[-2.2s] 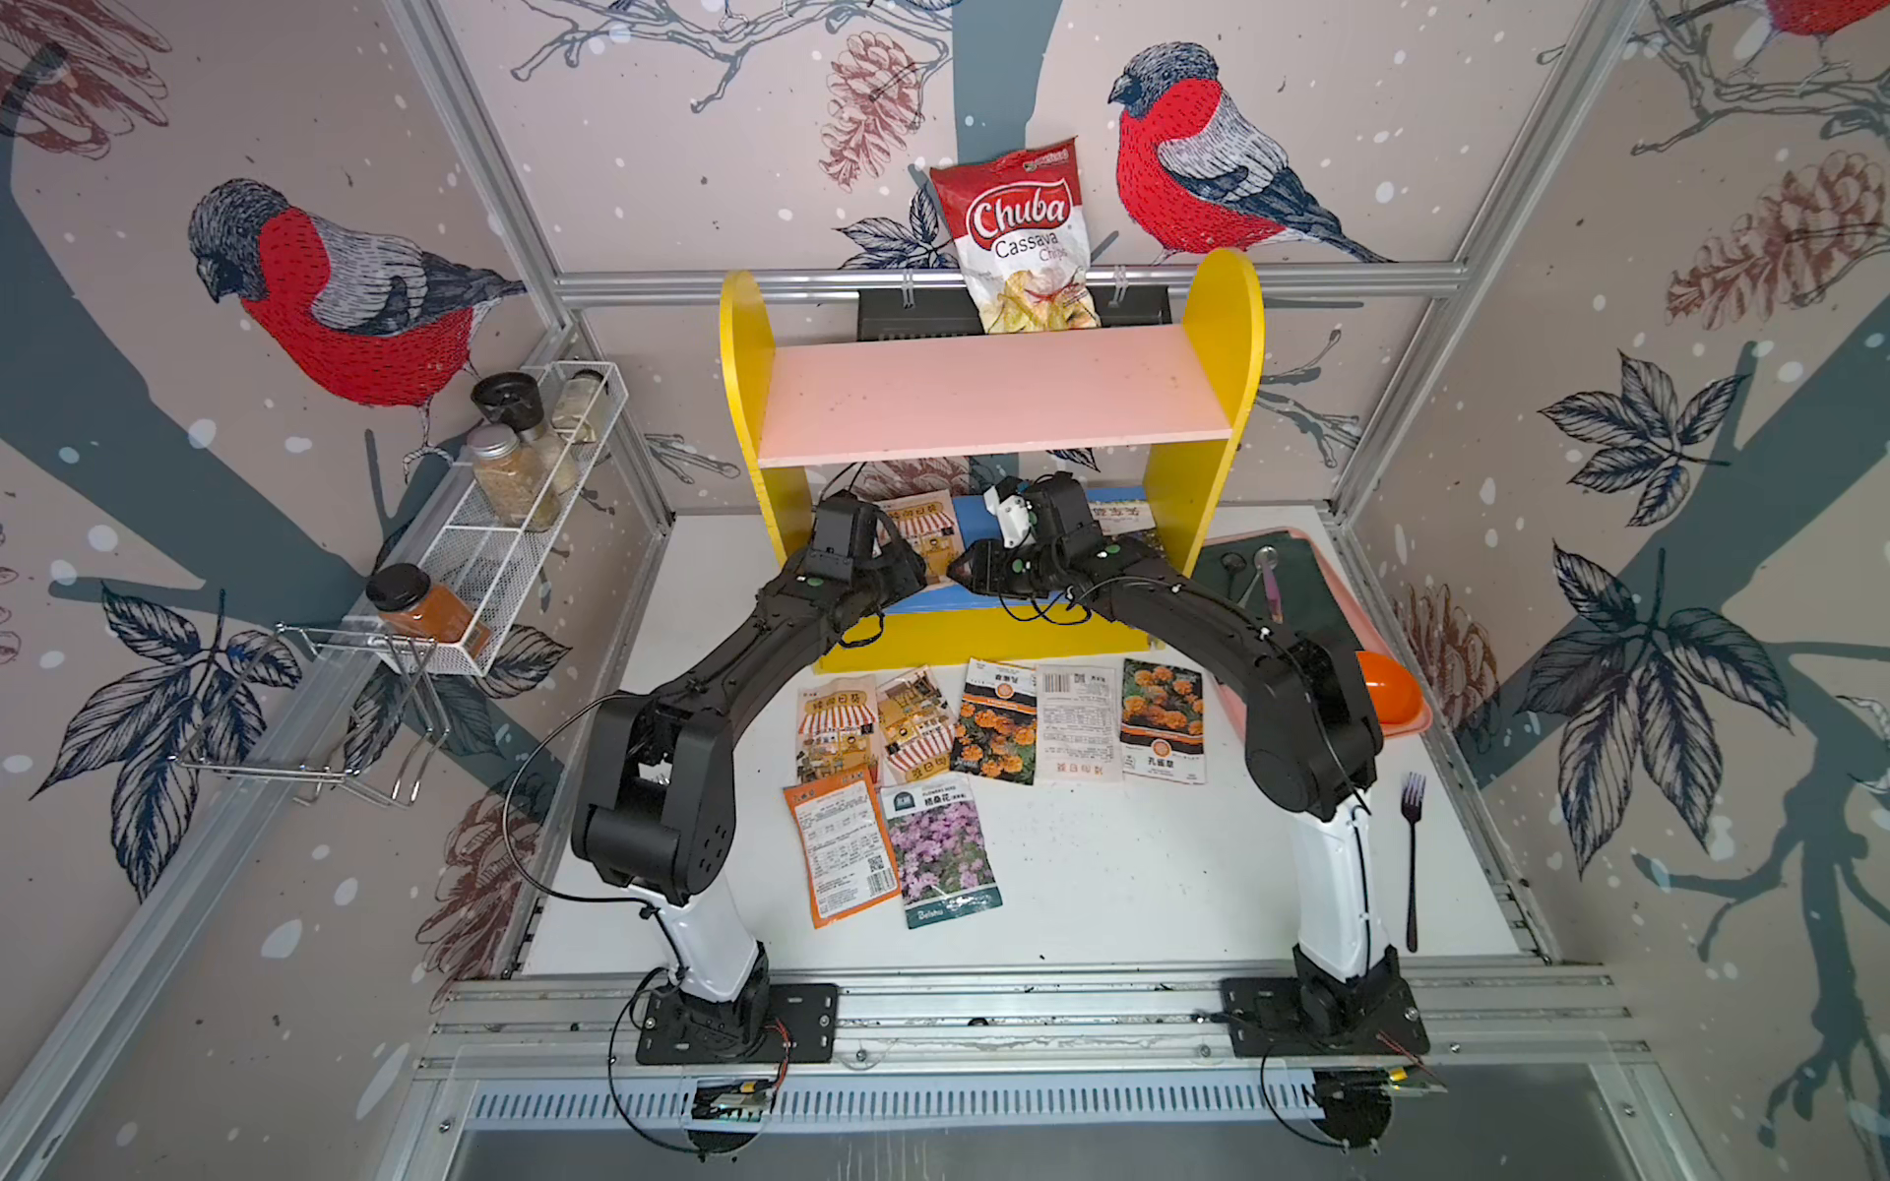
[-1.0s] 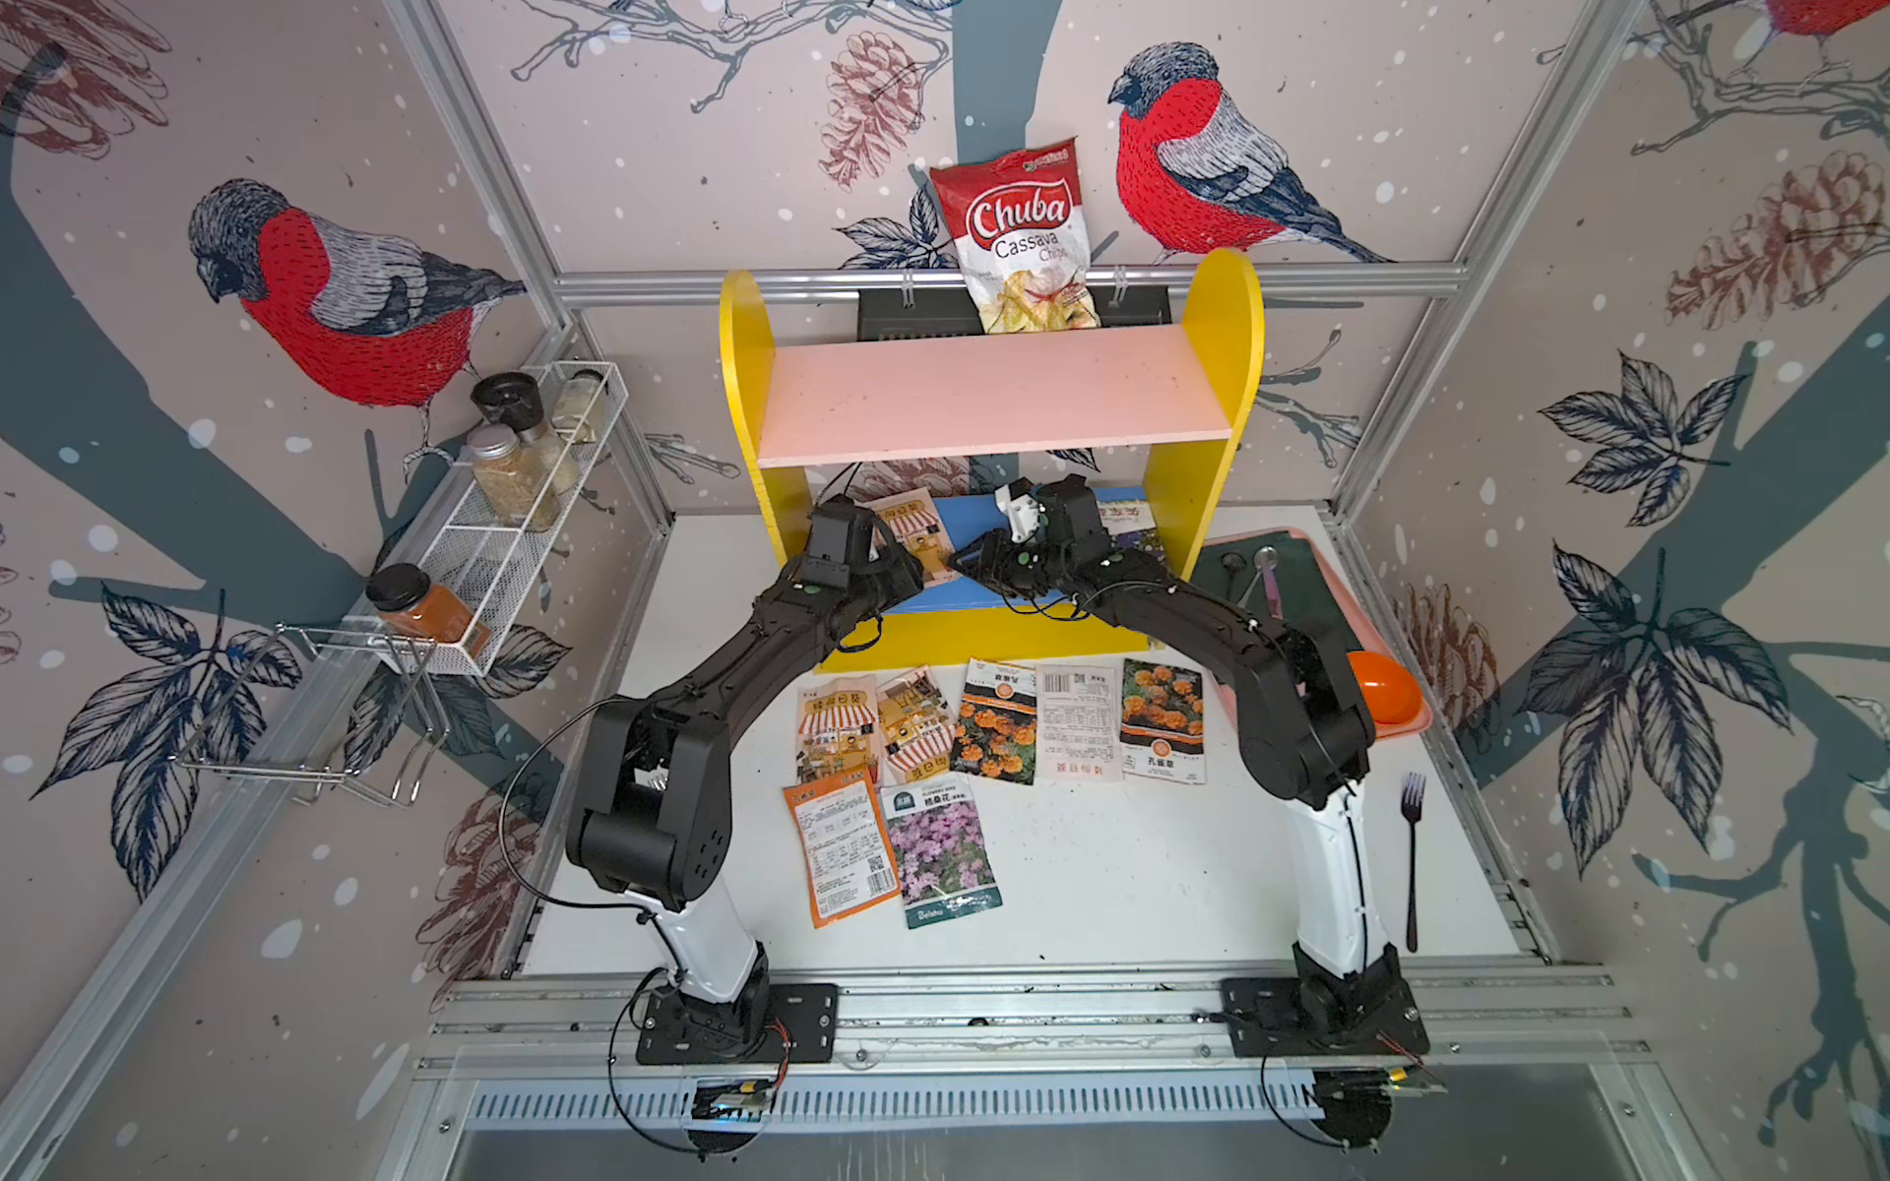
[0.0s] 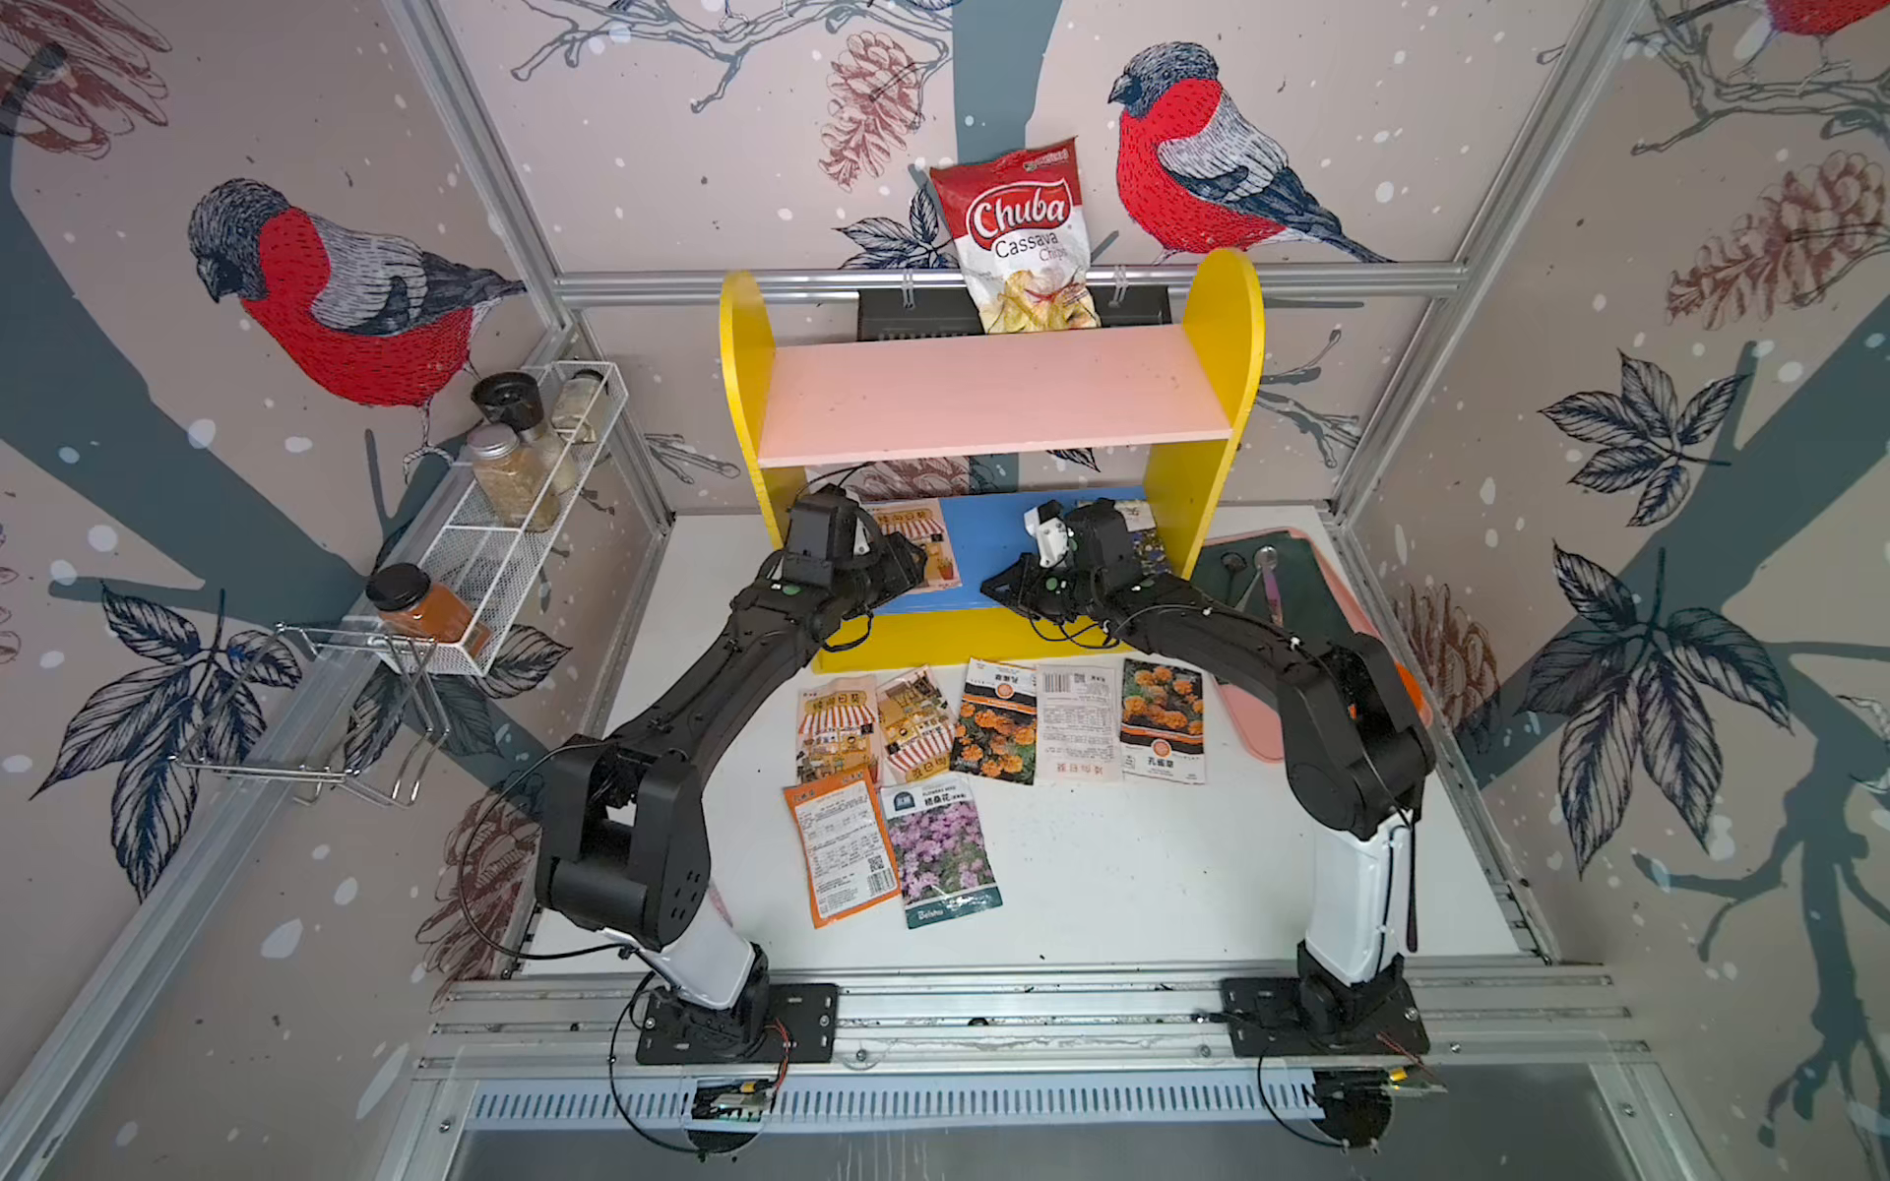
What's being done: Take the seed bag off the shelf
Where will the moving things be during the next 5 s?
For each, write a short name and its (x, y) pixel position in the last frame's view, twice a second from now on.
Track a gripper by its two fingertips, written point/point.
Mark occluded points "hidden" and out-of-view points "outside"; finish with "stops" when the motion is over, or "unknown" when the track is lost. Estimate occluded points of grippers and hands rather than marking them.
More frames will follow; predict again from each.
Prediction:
robot's left gripper: (891, 574)/(924, 555) (900, 575)/(912, 569) (904, 583)/(909, 581) (924, 593)/(925, 592) (930, 599)/(931, 599) (928, 596)/(929, 596) (927, 595)/(928, 595) (925, 595)/(927, 594) (924, 582)/(926, 582) (897, 567)/(917, 558) (858, 593)/(883, 581)
robot's right gripper: (982, 589)/(984, 590) (963, 563)/(989, 574) (943, 549)/(982, 559) (940, 545)/(978, 555) (931, 544)/(965, 552) (930, 554)/(961, 558) (944, 567)/(968, 572) (940, 574)/(960, 579) (949, 574)/(967, 580) (974, 572)/(1000, 579) (960, 616)/(1001, 626)

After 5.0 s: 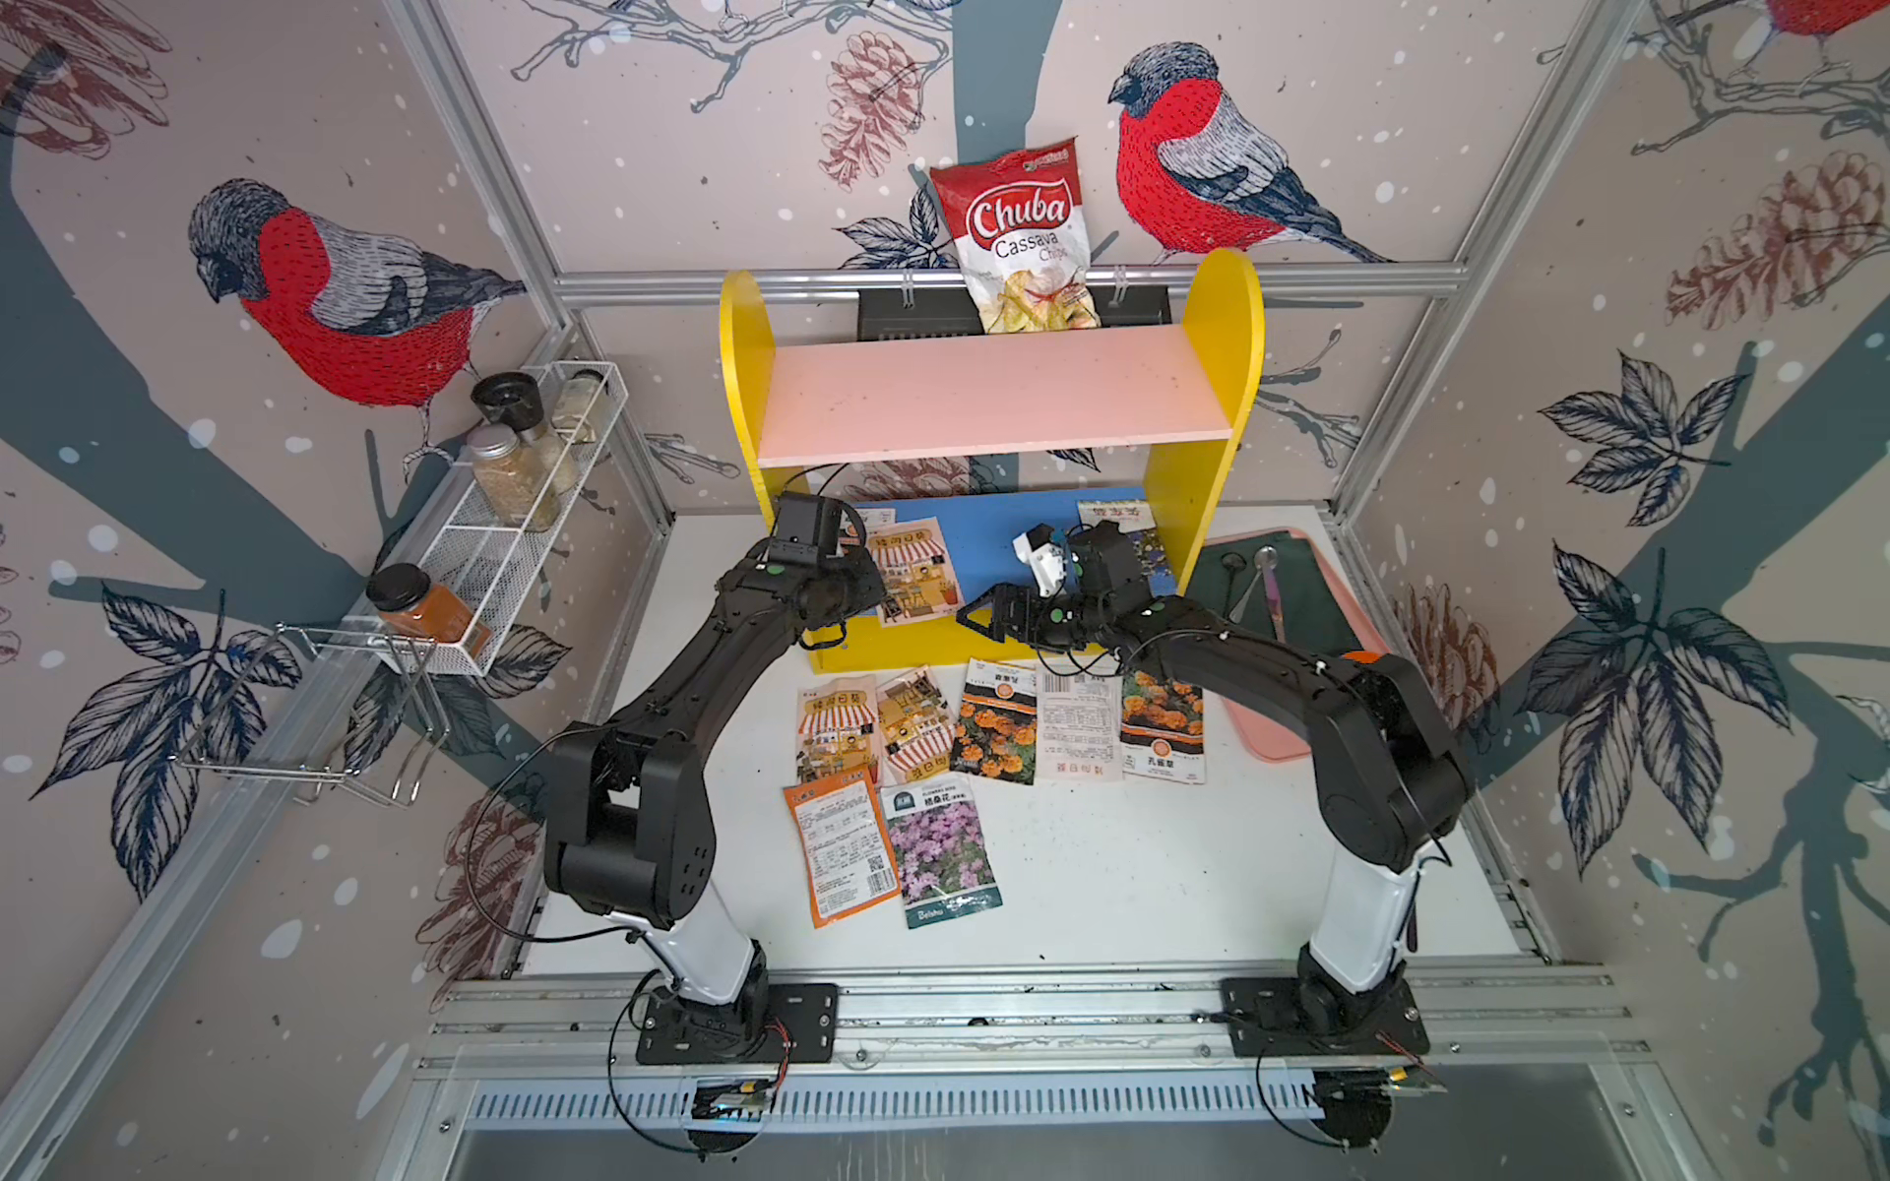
seed bag with striped awning picture: (916, 570) (916, 570) (924, 563) (927, 561) (927, 561) (930, 558) (929, 558) (927, 558) (930, 556) (939, 550) (963, 556)
robot's left gripper: (858, 593)/(883, 581) (871, 575)/(891, 565) (880, 570)/(895, 563) (888, 571)/(901, 565) (889, 571)/(901, 565) (889, 571)/(901, 565) (889, 571)/(901, 566) (889, 571)/(900, 566) (887, 573)/(906, 565) (875, 563)/(918, 544) (890, 598)/(946, 577)
robot's right gripper: (960, 616)/(1001, 626) (955, 615)/(994, 629) (949, 600)/(980, 618) (951, 586)/(976, 603) (961, 568)/(993, 583) (949, 558)/(981, 574) (934, 560)/(963, 578) (953, 576)/(962, 582) (957, 578)/(958, 579) (967, 569)/(968, 570) (998, 574)/(999, 575)

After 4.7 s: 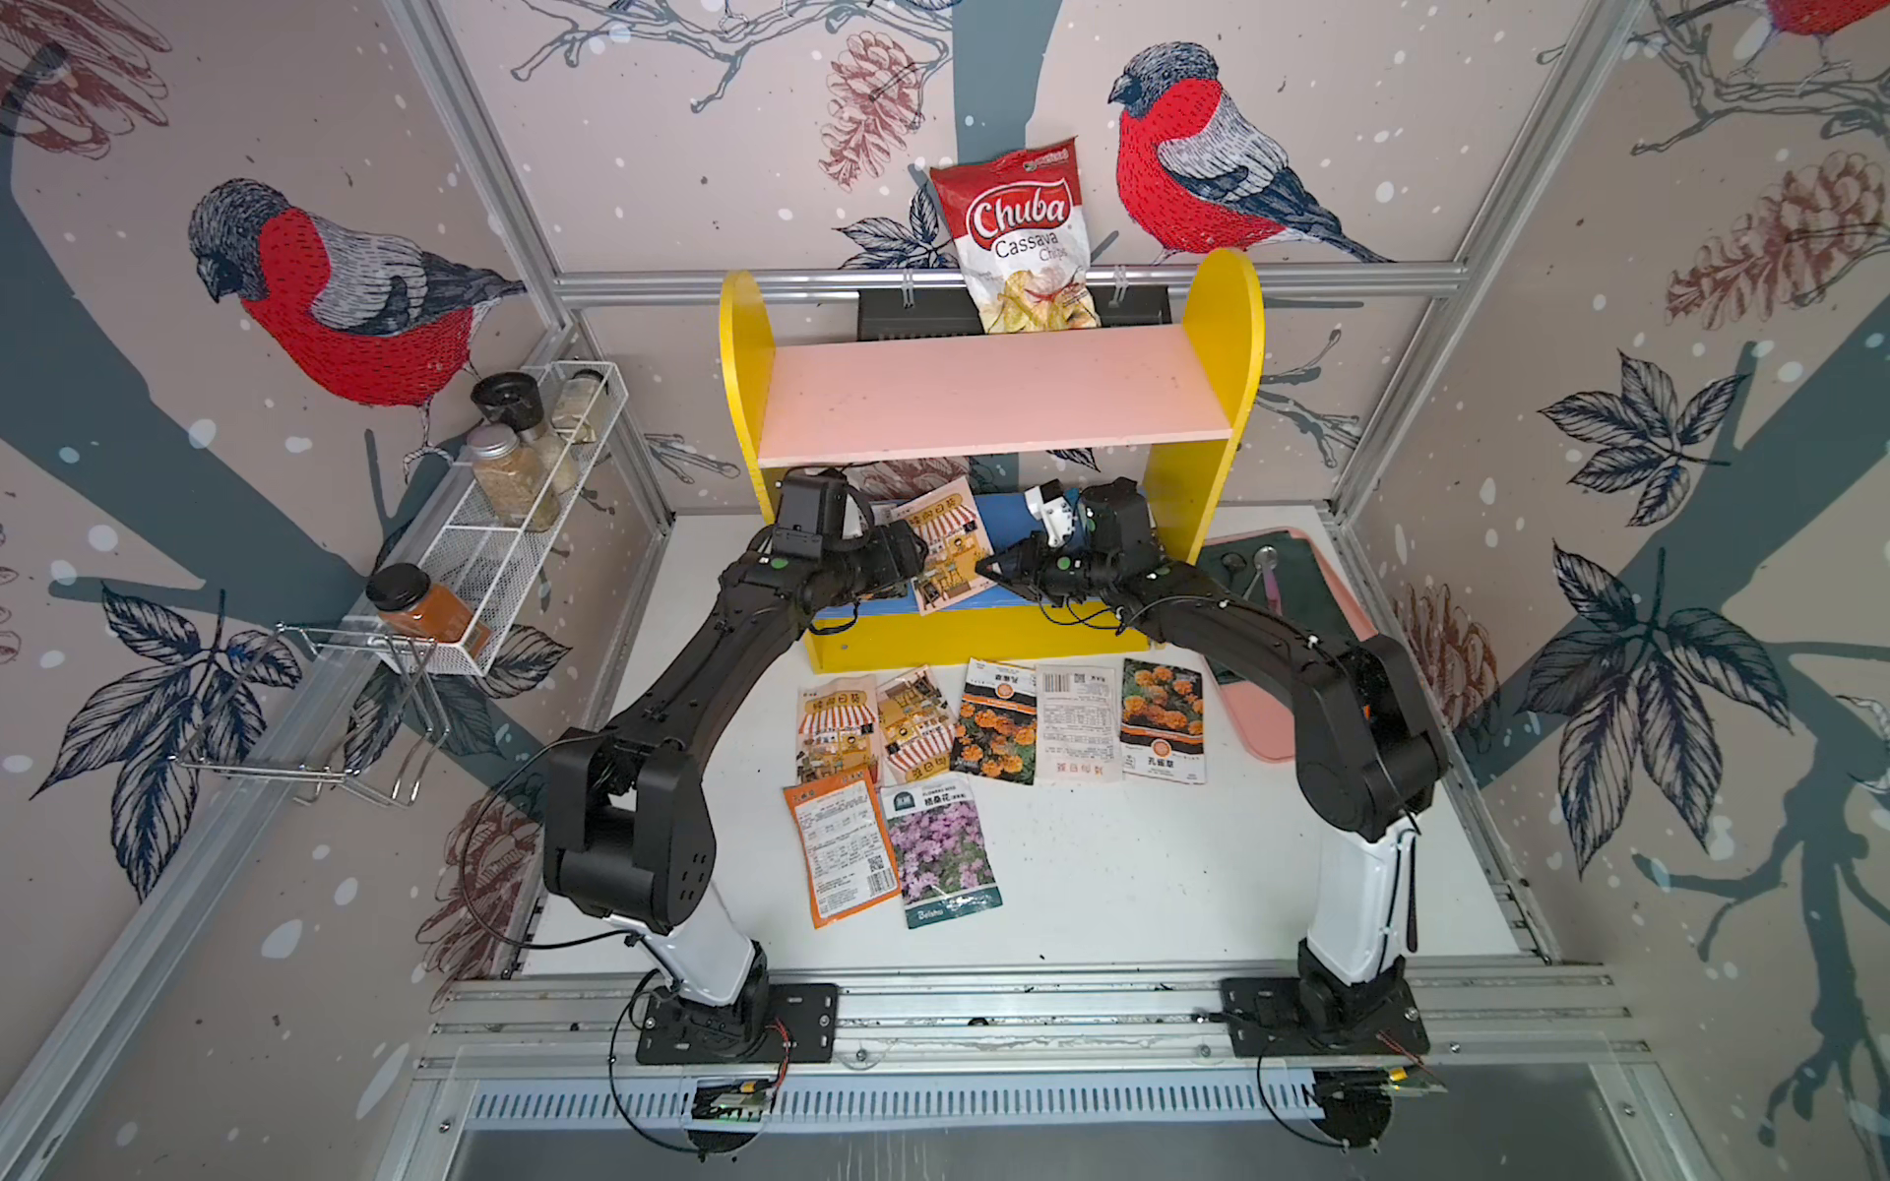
seed bag with striped awning picture: (945, 546) (975, 575) (997, 680) (1015, 779) (1016, 826) (1013, 841) stops
robot's left gripper: (874, 571)/(927, 548) (897, 616)/(954, 599) (876, 661)/(936, 659) (868, 682)/(928, 680) (867, 688)/(927, 684) (867, 689)/(927, 685) (863, 683)/(925, 678) (873, 662)/(932, 655) (912, 633)/(966, 619) (926, 616)/(980, 602) (939, 600)/(991, 586)
robot's right gripper: (977, 567)/(979, 568) (1011, 596)/(1012, 597) (1039, 728)/(1041, 729) (1042, 825)/(1044, 825) (1047, 856)/(1049, 857) (1044, 874)/(1047, 875) (1032, 864)/(1073, 881) (1079, 799)/(1132, 824) (1134, 685)/(1194, 708) (1071, 576)/(1137, 577) (1075, 543)/(1142, 540)

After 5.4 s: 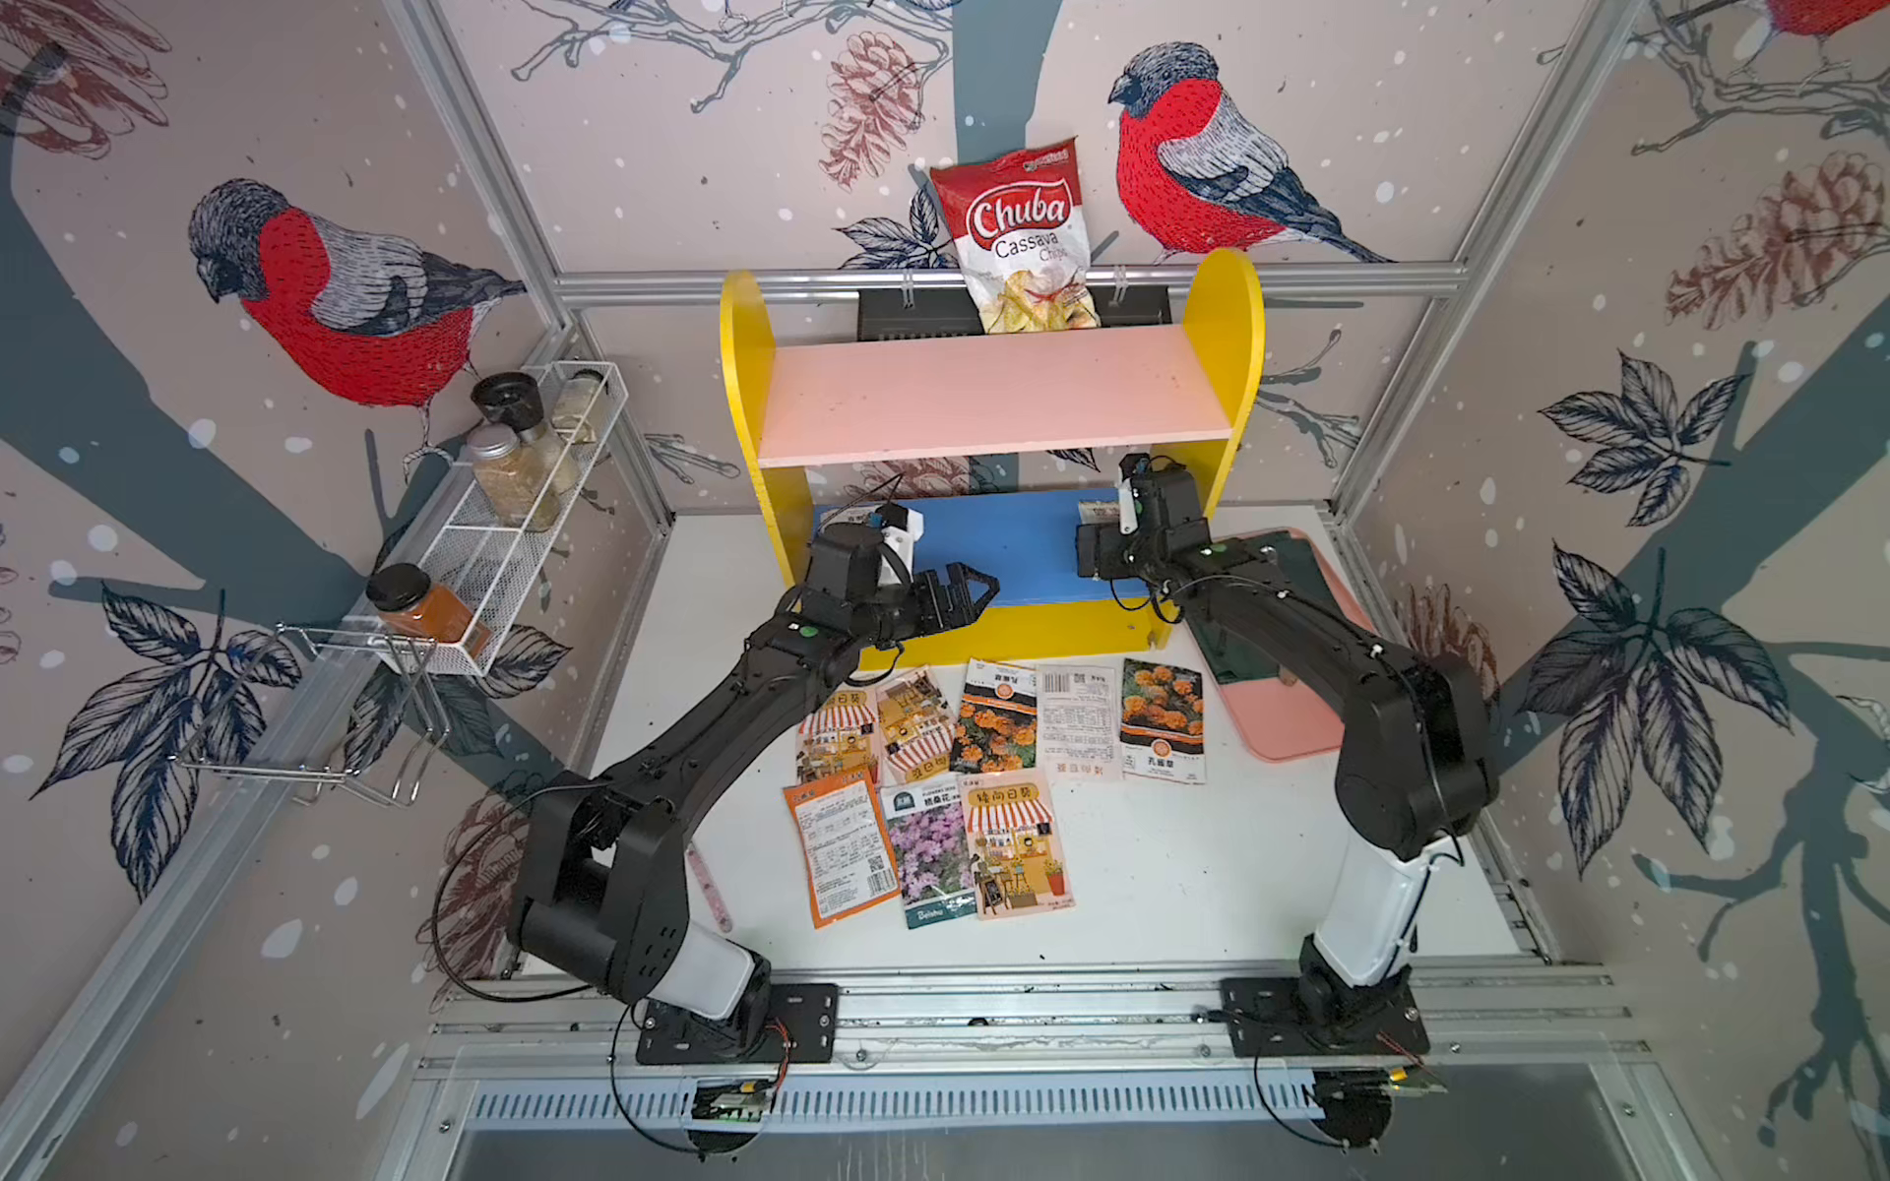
seed bag with blue flowers: (1122, 540) (1122, 541) (1117, 545) (1097, 559) stops
robot's left gripper: (945, 600)/(997, 585) (946, 595)/(998, 581) (947, 591)/(998, 578) (946, 590)/(998, 576) (946, 592)/(998, 578) (946, 593)/(998, 579) (946, 593)/(998, 579) (978, 615)/(1029, 598) (1010, 636)/(1055, 613) (1028, 629)/(1066, 604) (1055, 630)/(1082, 608)
robot's right gripper: (1080, 541)/(1146, 535) (1075, 526)/(1139, 521) (1069, 546)/(1133, 540) (1037, 570)/(1102, 559) (1022, 575)/(1086, 563) (1038, 590)/(1102, 573) (1036, 576)/(1101, 559) (1089, 588)/(1153, 584) (1152, 604)/(1206, 622) (1156, 603)/(1192, 629) (1141, 602)/(1159, 624)

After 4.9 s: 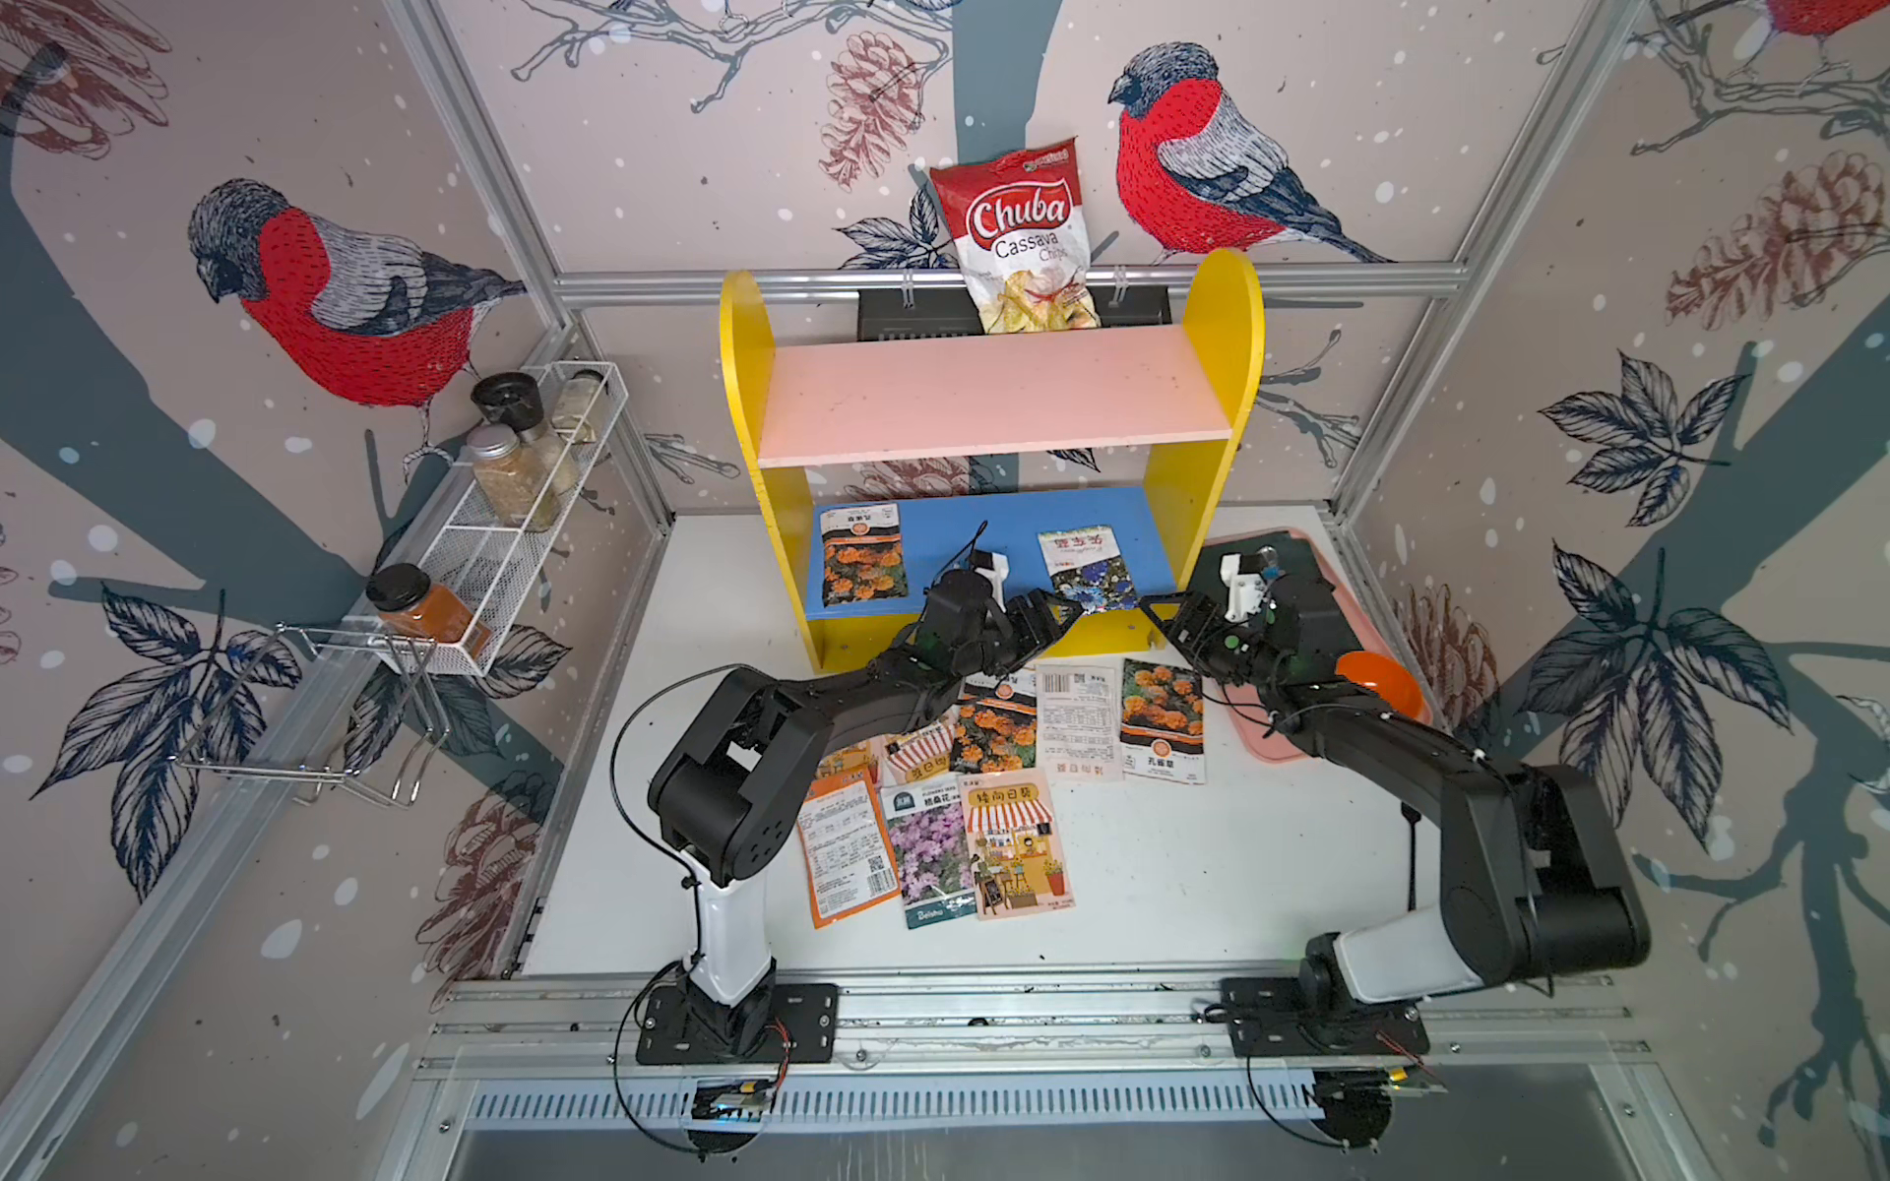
seed bag with blue flowers: (1087, 570) (1087, 570) (1087, 570) (1087, 570) (1087, 569) (1089, 570) (1093, 585) (1096, 637) (1094, 706) (1087, 767) (1085, 803)
robot's left gripper: (1052, 631)/(1081, 608) (1057, 621)/(1079, 600) (1065, 614)/(1083, 598) (1072, 612)/(1081, 604) (1077, 608)/(1077, 607) (1076, 609)/(1077, 608) (1078, 622)/(1080, 621) (1076, 680)/(1077, 679) (1066, 755)/(1067, 755) (1057, 816)/(1058, 815) (1059, 855)/(1061, 855)
robot's right gripper: (1142, 602)/(1162, 624) (1132, 596)/(1143, 613) (1130, 592)/(1138, 606) (1127, 594)/(1133, 606) (1128, 595)/(1130, 599) (1128, 597)/(1128, 599) (1128, 615)/(1129, 616) (1127, 677)/(1128, 678) (1123, 753)/(1124, 754) (1107, 813)/(1108, 814) (1115, 845)/(1116, 846)

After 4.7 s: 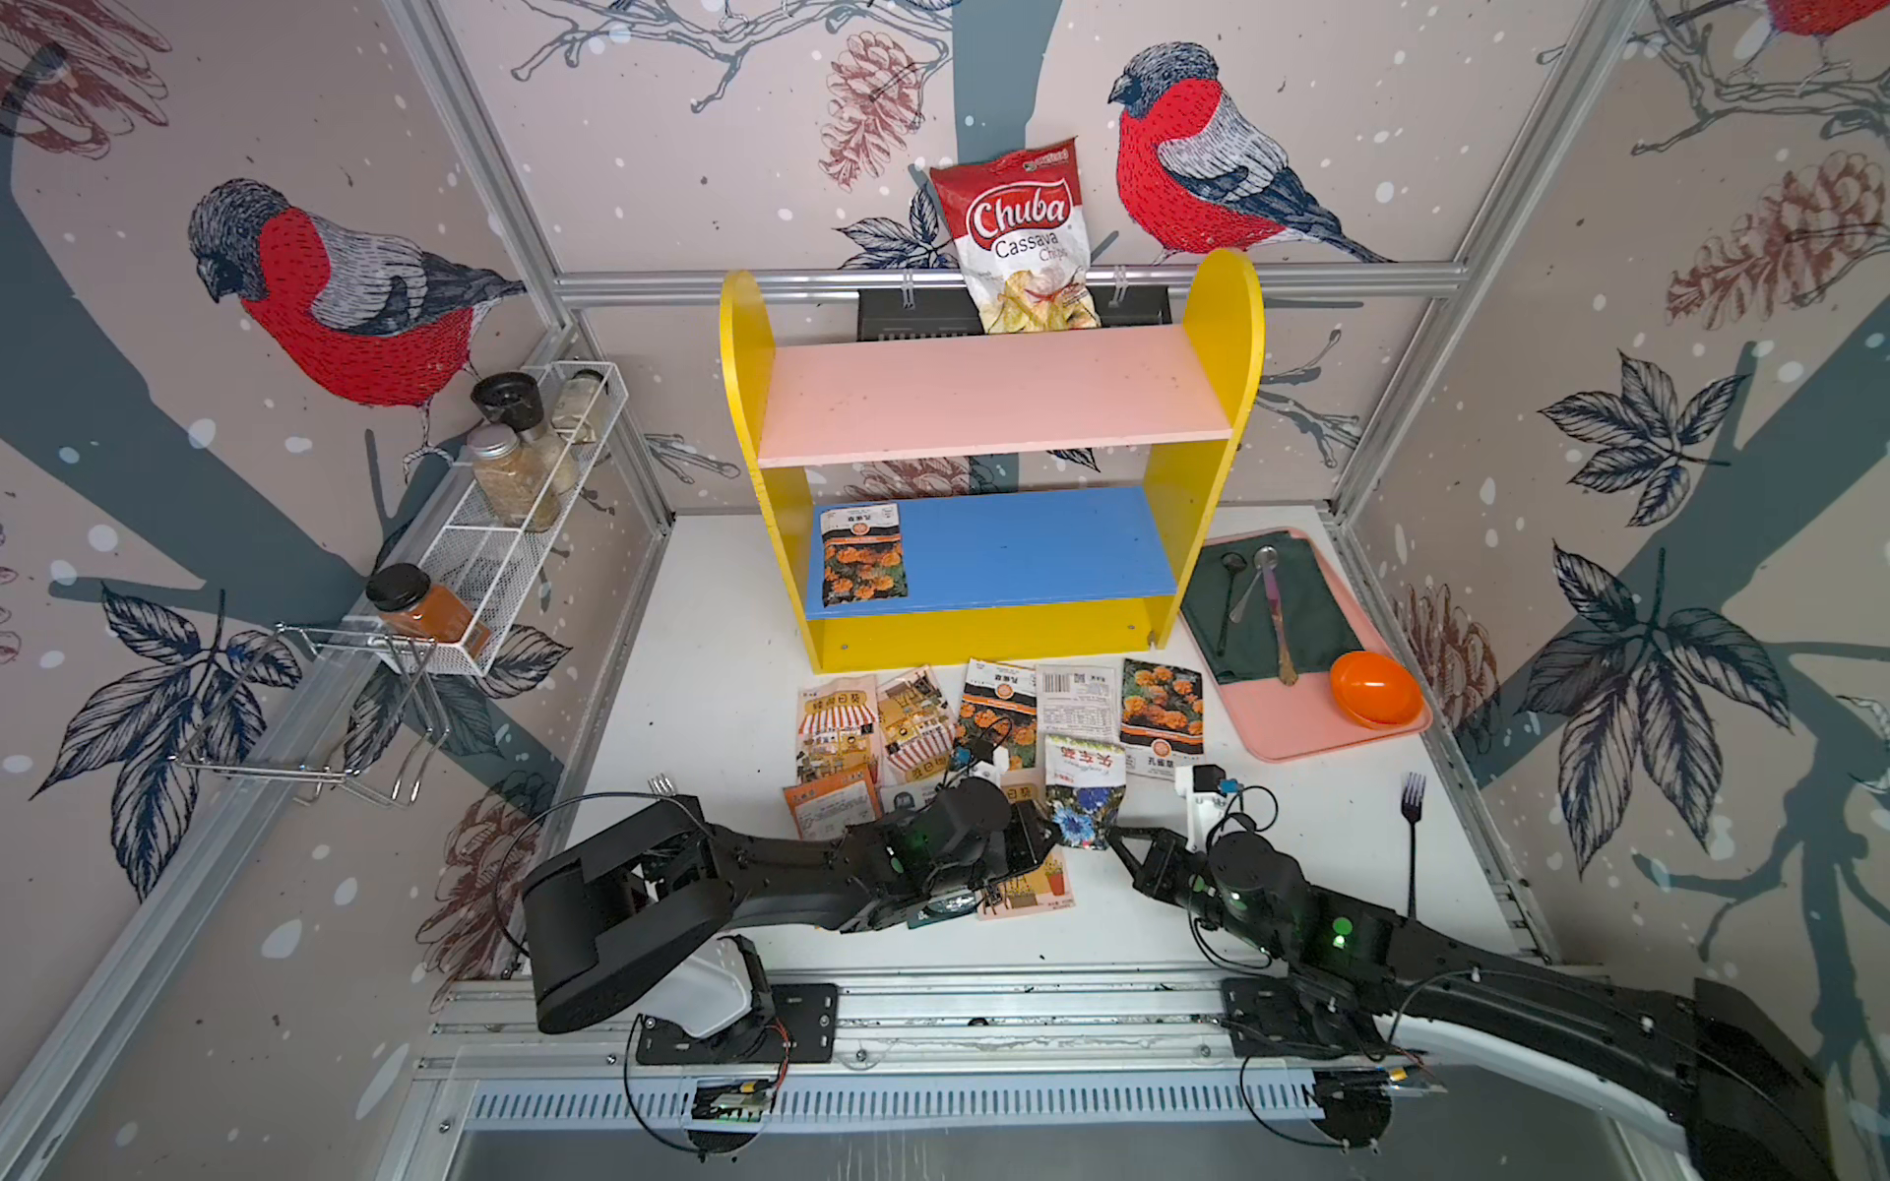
seed bag with blue flowers: (1084, 791) (1086, 810) (1089, 822) (1092, 828) (1091, 835) stops
robot's left gripper: (1058, 833)/(1059, 832) (1063, 858)/(1065, 857) (1060, 869)/(1061, 868) (1059, 874)/(1066, 870) (1053, 888)/(1084, 869) (1031, 870)/(1082, 842) (955, 800)/(1005, 772) (864, 725)/(913, 690) (842, 655)/(882, 618) (822, 644)/(865, 608) (787, 665)/(833, 628)
robot's right gripper: (1108, 834)/(1110, 835) (1120, 847)/(1122, 848) (1115, 845)/(1137, 857) (1119, 826)/(1156, 847) (1126, 819)/(1167, 840) (1130, 775)/(1181, 798) (1082, 745)/(1135, 753) (1026, 668)/(1075, 671) (956, 623)/(1002, 625) (883, 589)/(933, 576) (856, 560)/(902, 545)

